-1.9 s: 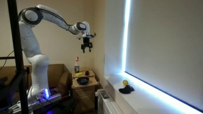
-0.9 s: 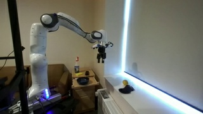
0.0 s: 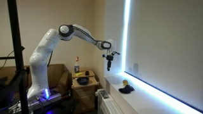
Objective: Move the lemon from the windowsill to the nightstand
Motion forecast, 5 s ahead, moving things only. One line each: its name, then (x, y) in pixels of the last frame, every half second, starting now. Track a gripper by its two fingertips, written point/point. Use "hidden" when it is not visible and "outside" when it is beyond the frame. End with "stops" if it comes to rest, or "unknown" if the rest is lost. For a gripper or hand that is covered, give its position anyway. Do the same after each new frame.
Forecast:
yellow lemon: (125, 83) (125, 83) (125, 83) (125, 83) (125, 83) (125, 83) (125, 83) (125, 83) (124, 82) (122, 78) (118, 71)
gripper: (109, 71)/(108, 70) (112, 69)/(112, 68) (113, 76)/(116, 75) (117, 77)/(121, 76) (119, 79)/(124, 77) (121, 81)/(127, 79) (122, 84)/(128, 82) (122, 83)/(127, 81) (122, 83)/(127, 82) (120, 79)/(125, 78) (116, 70)/(119, 69)

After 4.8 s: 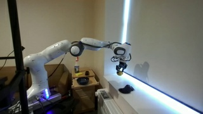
yellow lemon: (120, 73) (116, 67) (113, 67) (102, 62) (95, 59) (91, 58) (88, 57) (89, 60) (90, 63) (89, 67) (89, 68)
gripper: (118, 74)/(122, 73) (115, 68)/(118, 67) (112, 68)/(115, 67) (102, 62)/(103, 61) (98, 59)/(98, 58) (97, 58)/(97, 58) (88, 57)/(87, 56) (92, 62)/(90, 61) (92, 63)/(90, 62) (91, 67)/(89, 66) (91, 68)/(89, 67)

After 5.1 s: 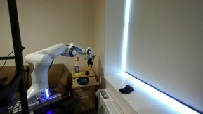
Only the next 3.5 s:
yellow lemon: (89, 68) (91, 71) stops
gripper: (91, 68)/(89, 67) (92, 72)/(91, 71) (92, 71)/(91, 70) (92, 71)/(90, 70) (92, 72)/(90, 71) (93, 73)/(91, 72) (91, 73)/(90, 71) (92, 72)/(90, 70)

